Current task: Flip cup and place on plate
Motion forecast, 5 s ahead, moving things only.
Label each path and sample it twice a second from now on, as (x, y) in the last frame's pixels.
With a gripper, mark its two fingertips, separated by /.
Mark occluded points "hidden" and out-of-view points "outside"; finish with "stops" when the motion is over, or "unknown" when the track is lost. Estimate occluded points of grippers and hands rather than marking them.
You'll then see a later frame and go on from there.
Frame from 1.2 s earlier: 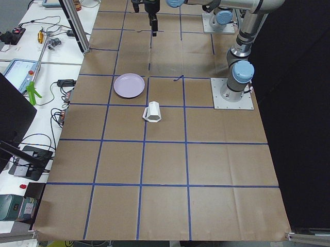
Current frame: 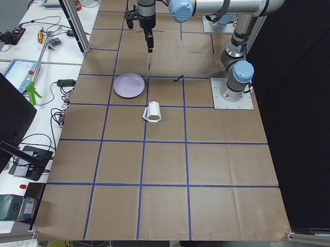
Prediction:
white faceted cup: (153, 112) (153, 112) (153, 112) (153, 112) (153, 112) (153, 112) (152, 111) (152, 109) (152, 108) (150, 91) (148, 74)
black robot gripper: (150, 52)/(151, 49) (152, 77)/(152, 74) (153, 102)/(153, 98) (154, 122)/(154, 119) (156, 116)/(155, 117) (157, 111)/(156, 115) (156, 109)/(156, 113) (155, 107)/(155, 111) (154, 106)/(154, 108) (152, 86)/(152, 89) (149, 66)/(149, 69)

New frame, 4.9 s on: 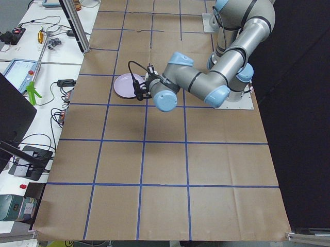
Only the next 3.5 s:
white faceted cup: (149, 75) (138, 66) (132, 65) (127, 69) (126, 75) (128, 80) stops
black robot gripper: (150, 67)/(151, 69) (140, 61)/(140, 62) (134, 60)/(134, 61) (129, 64)/(129, 63) (128, 70)/(128, 69) (131, 72)/(131, 71) (136, 66)/(135, 64) (140, 60)/(139, 56)

